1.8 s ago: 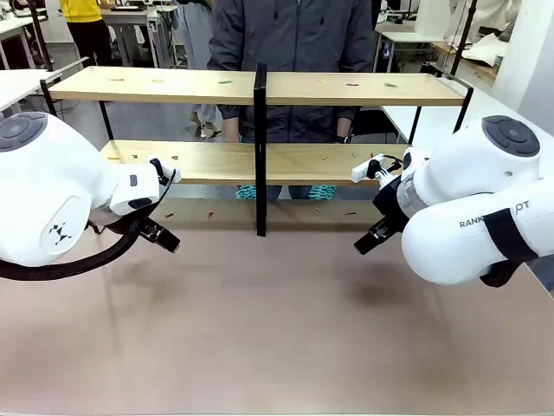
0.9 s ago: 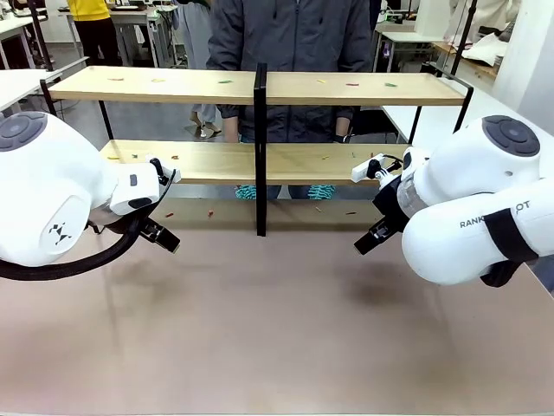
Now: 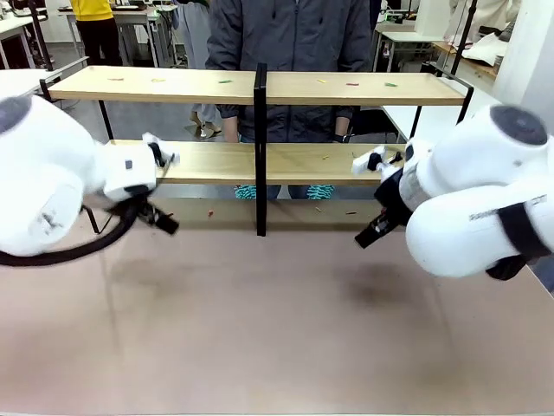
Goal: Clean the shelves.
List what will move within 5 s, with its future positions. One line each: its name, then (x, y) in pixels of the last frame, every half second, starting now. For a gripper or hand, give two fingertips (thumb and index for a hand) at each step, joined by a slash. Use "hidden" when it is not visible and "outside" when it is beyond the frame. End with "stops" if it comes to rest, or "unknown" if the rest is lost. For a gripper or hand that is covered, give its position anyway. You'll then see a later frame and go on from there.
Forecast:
turquoise microfiber duster: (246, 184) (246, 157) (246, 130) (246, 103) (246, 76) (246, 49) (247, 22) (242, 1) (224, 3) (216, 9) (216, 10)
human hand on the left: (242, 173)/(238, 185) (244, 148)/(238, 158) (245, 123)/(238, 131) (247, 98)/(238, 104) (248, 72)/(239, 78) (250, 47)/(239, 51) (252, 22)/(239, 24) (253, 2)/(239, 3) stops
robot's left gripper: (173, 232)/(144, 212) (140, 86)/(96, 46) (103, 75)/(53, 31) (102, 89)/(49, 62) (143, 64)/(83, 52) (156, 62)/(96, 49) (156, 71)/(98, 54) (154, 95)/(94, 69) (151, 92)/(91, 65) (148, 85)/(88, 62) (149, 85)/(88, 62)
robot's right gripper: (391, 219)/(363, 241) (472, 100)/(433, 131) (485, 91)/(444, 123) (485, 91)/(444, 123) (485, 91)/(444, 123) (510, 76)/(467, 110) (473, 106)/(428, 130) (453, 88)/(407, 110) (456, 86)/(409, 109) (455, 90)/(408, 113) (441, 95)/(393, 119)

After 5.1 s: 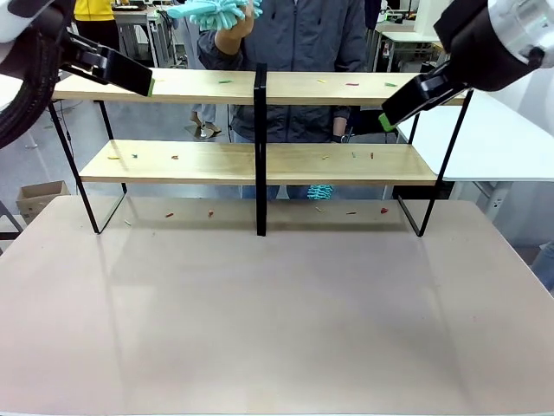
robot's left gripper: (149, 86)/(89, 62) (149, 86)/(89, 62) (149, 86)/(89, 62) (149, 86)/(89, 62) (149, 86)/(89, 62) (149, 86)/(89, 62) (149, 86)/(89, 62) (150, 74)/(93, 59) (145, 5)/(118, 38) outside/(154, 41) outside/(187, 27)
robot's right gripper: (437, 100)/(387, 122) (438, 129)/(377, 135) (458, 97)/(392, 99) (457, 83)/(390, 84) (447, 87)/(382, 88) (441, 90)/(379, 90) (437, 82)/(376, 82) stops

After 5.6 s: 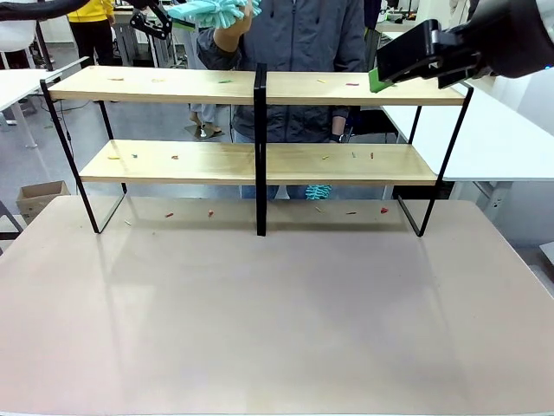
turquoise microfiber duster: (215, 10) (214, 8) (214, 5) (151, 3) hidden hidden hidden hidden hidden (145, 259) (183, 282)
turquoise microfiber duster: (319, 184) (321, 184) (329, 184) (346, 184) (348, 193) hidden (333, 190) (297, 155) (261, 121) (232, 106) (212, 120)
human hand on the left: (248, 3)/(236, 5) (248, 3)/(236, 4) (253, 3)/(243, 3) (297, 118)/(293, 127) (242, 191)/(237, 198) (248, 195)/(242, 206) (255, 189)/(252, 197) (253, 146)/(248, 154) (251, 104)/(244, 111) (242, 77)/(233, 84) (222, 75)/(213, 82)
human hand on the right: (325, 168)/(328, 179) (327, 169)/(330, 179) (336, 170)/(338, 180) (354, 171)/(357, 181) (345, 190)/(355, 198) (344, 197)/(350, 207) (347, 190)/(349, 198) (345, 179)/(348, 188) (344, 168)/(346, 179) (341, 162)/(344, 174) (337, 163)/(339, 174)
robot's left gripper: outside/(206, 18) (206, 3)/(205, 9) (206, 7)/(204, 14) (120, 2)/(118, 8) outside outside outside outside outside (45, 298)/(44, 294) (84, 308)/(82, 304)

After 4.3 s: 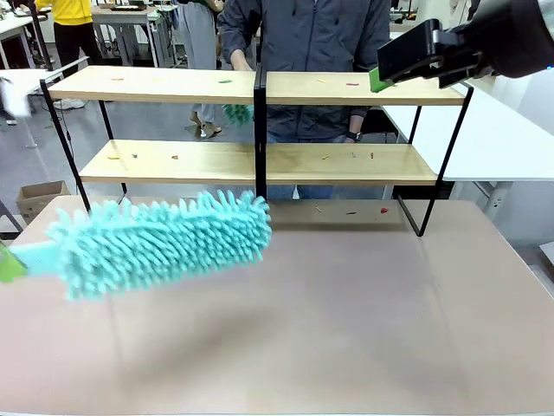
turquoise microfiber duster: (130, 250) (168, 273) (223, 297) (290, 314) (302, 294) (308, 269) (309, 242) (310, 229) (321, 227) (325, 228) (333, 227)
turquoise microfiber duster: (240, 101) (220, 115) (192, 118) (162, 108) hidden hidden (169, 124) hidden hidden hidden hidden
small blue scrap: (134, 156) hidden hidden hidden hidden hidden (73, 237) stops
small pink scrap: (175, 157) (175, 157) (175, 157) hidden hidden hidden (87, 235) stops
human hand on the left: (249, 78)/(241, 85) (230, 76)/(221, 83) (201, 75)/(192, 82) (167, 76)/(157, 82) outside outside (173, 107)/(161, 113) outside outside outside outside
human hand on the right: (343, 162)/(345, 173) (338, 163)/(341, 174) (335, 164)/(338, 175) (334, 164)/(336, 175) (332, 161)/(335, 173) (332, 161)/(334, 172) (331, 162)/(334, 173) (329, 164)/(332, 175) outside outside outside
robot's left gripper: (11, 277)/(12, 273) (45, 297)/(44, 293) (185, 335)/(179, 331) (261, 357)/(254, 354) (268, 343)/(261, 341) (311, 299)/(304, 298) (313, 261)/(306, 262) (315, 256)/(309, 256) (329, 255)/(323, 255) (335, 254)/(329, 255) (338, 255)/(332, 256)

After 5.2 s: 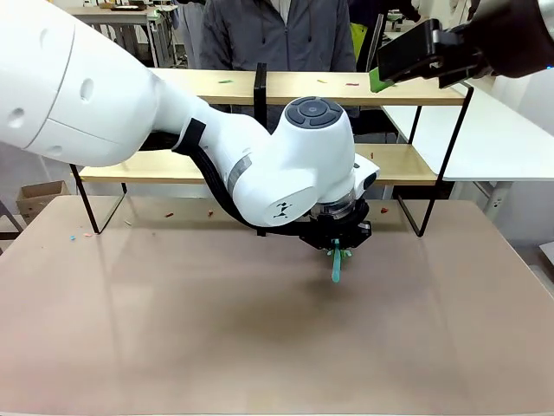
turquoise microfiber duster: (336, 227) (352, 224) (367, 224) (375, 222) (397, 221) (394, 229) (373, 242) (352, 255) (319, 222) (284, 171) (280, 170)
turquoise microfiber duster: hidden hidden (236, 41) (202, 39) (126, 41) hidden hidden hidden hidden hidden hidden
small green scrap: (225, 81) (225, 81) (225, 81) hidden hidden hidden hidden (51, 263) hidden hidden hidden
small red scrap: (383, 210) (383, 210) hidden hidden (439, 222) stops
human hand on the left: outside (231, 137)/(224, 146) (208, 33)/(203, 45) (188, 8)/(177, 22) (118, 14)/(103, 16) (119, 43)/(105, 42) (175, 84)/(166, 87) (232, 125)/(226, 133) (252, 153)/(247, 163) (248, 169)/(242, 179) outside
human hand on the right: outside (342, 156)/(345, 167) (345, 158)/(348, 169) (345, 158)/(348, 169) (342, 157)/(345, 168) (344, 158)/(346, 169) (349, 161)/(352, 172) (355, 164)/(358, 176) (354, 176)/(358, 186) (350, 190)/(355, 198) (352, 188)/(356, 196)
robot's left gripper: (343, 253)/(338, 253) (352, 252)/(347, 252) (361, 249)/(356, 249) (364, 247)/(358, 246) (374, 247)/(369, 246) (390, 236)/(385, 236) (367, 248)/(362, 247) (319, 282)/(315, 280) (277, 266)/(273, 263) (230, 221)/(226, 218) (233, 225)/(229, 222)

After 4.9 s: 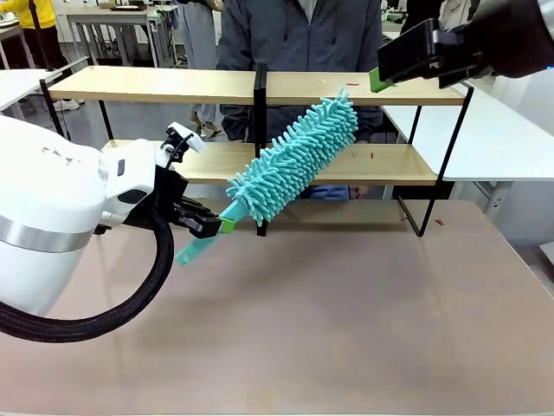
turquoise microfiber duster: (280, 170) (281, 170) (322, 214) (333, 254) (333, 246) (334, 240) (342, 240) (358, 233) (372, 226) (380, 224) (378, 231)
turquoise microfiber duster: hidden hidden (294, 114) (297, 116) (324, 120) (354, 124) (387, 131) (405, 134) hidden hidden hidden
human hand on the left: outside (252, 165)/(248, 175) (284, 82)/(277, 92) (309, 81)/(301, 90) (329, 84)/(320, 99) (350, 87)/(340, 108) (371, 95)/(364, 114) (368, 104)/(363, 120) (315, 123)/(309, 134) (283, 134)/(276, 143) outside
human hand on the right: (352, 190)/(357, 198) (351, 182)/(348, 192) (365, 166)/(368, 177) (368, 161)/(370, 172) (369, 161)/(372, 172) (370, 161)/(373, 172) (370, 160)/(373, 171) (369, 160)/(372, 171) (367, 162)/(370, 173) (364, 165)/(366, 176) (357, 168)/(360, 179)
robot's left gripper: (231, 224)/(228, 221) (233, 225)/(229, 222) (255, 260)/(252, 256) (268, 282)/(265, 277) (293, 265)/(288, 263) (306, 270)/(301, 267) (320, 265)/(314, 263) (340, 257)/(335, 255) (359, 238)/(354, 237) (369, 242)/(363, 241) (369, 251)/(363, 250)

